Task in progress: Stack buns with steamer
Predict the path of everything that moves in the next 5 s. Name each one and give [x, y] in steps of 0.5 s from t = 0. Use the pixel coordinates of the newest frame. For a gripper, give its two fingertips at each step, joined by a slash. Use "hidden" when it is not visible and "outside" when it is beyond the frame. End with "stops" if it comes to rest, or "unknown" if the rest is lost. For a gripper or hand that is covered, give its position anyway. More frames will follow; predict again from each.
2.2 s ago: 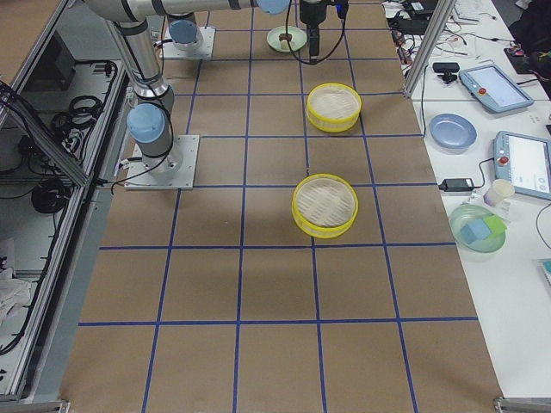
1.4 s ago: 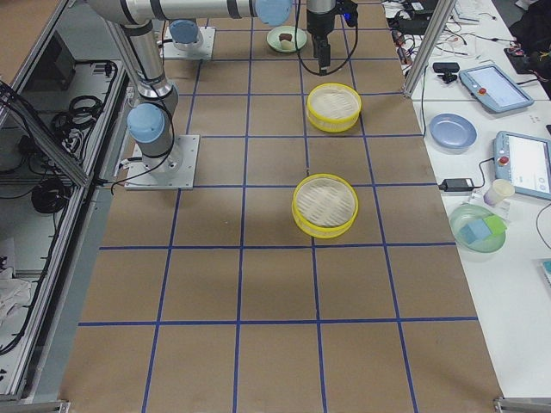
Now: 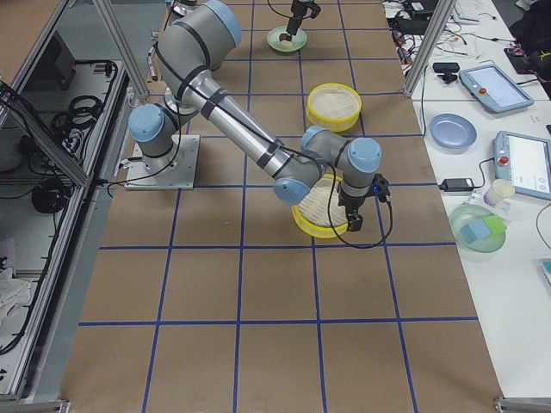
yellow steamer tray: [325, 206] [325, 206] [325, 206] [326, 205] [327, 204] [330, 202] [333, 196] [335, 185] [336, 172] [337, 158] [336, 116]
white bun: [287, 43] [289, 42] [291, 41] [299, 42] [314, 47] [325, 57] [328, 75] hidden hidden hidden hidden
right gripper: [355, 231]/[353, 222] [349, 234]/[348, 226] [342, 237]/[342, 230] [340, 238]/[340, 232] [341, 235]/[341, 231] [343, 232]/[343, 229] [345, 225]/[345, 222] [345, 214]/[345, 211] [345, 200]/[345, 196] [345, 184]/[345, 181] [337, 138]/[337, 135]
left gripper: [285, 40]/[290, 41] [288, 39]/[292, 41] [290, 38]/[294, 40] [299, 40]/[302, 41] [314, 43]/[317, 45] [326, 53]/[329, 54] [327, 71]/[332, 72] [330, 72]/[338, 72] [332, 66]/[345, 64] [334, 59]/[351, 56] [323, 30]/[331, 29]

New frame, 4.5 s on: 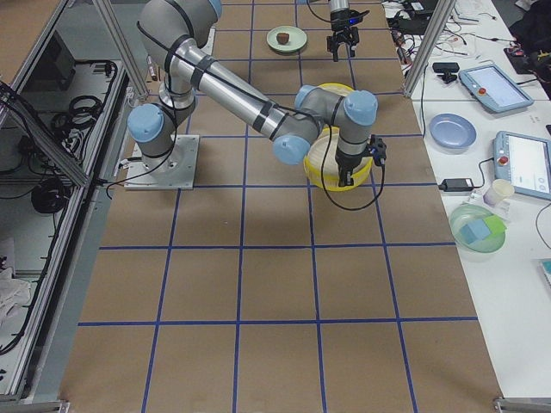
yellow steamer tray: [337, 160] [336, 118] [336, 90] [336, 92] stops
brown bun: [283, 38] hidden hidden hidden hidden [284, 38] [286, 37] [298, 28] hidden hidden hidden
right gripper: [345, 186]/[345, 182] [337, 140]/[337, 137] [331, 109]/[332, 106] [331, 110]/[332, 108] [331, 112]/[332, 109] [332, 113]/[332, 110] [332, 114]/[332, 110] [332, 116]/[332, 109] [331, 112]/[331, 106] [330, 107]/[331, 101] [323, 95]/[324, 90]
left gripper: [335, 60]/[352, 57] [323, 31]/[332, 30] [312, 14]/[315, 15] [300, 22]/[305, 23] [289, 30]/[295, 32] [281, 36]/[287, 39] [284, 35]/[289, 38] [296, 27]/[302, 29] outside outside outside

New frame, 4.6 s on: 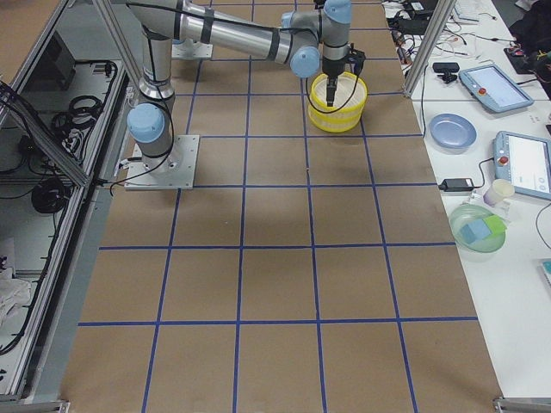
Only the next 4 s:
right gripper: [330, 106]/[331, 100] [321, 92]/[322, 86] [312, 78]/[313, 73] [304, 65]/[304, 60] [303, 64]/[303, 59] [303, 64]/[303, 59] [302, 65]/[302, 60] stops
left gripper: outside outside outside [324, 70]/[343, 65] [328, 50]/[343, 48] [332, 28]/[343, 29] outside outside outside

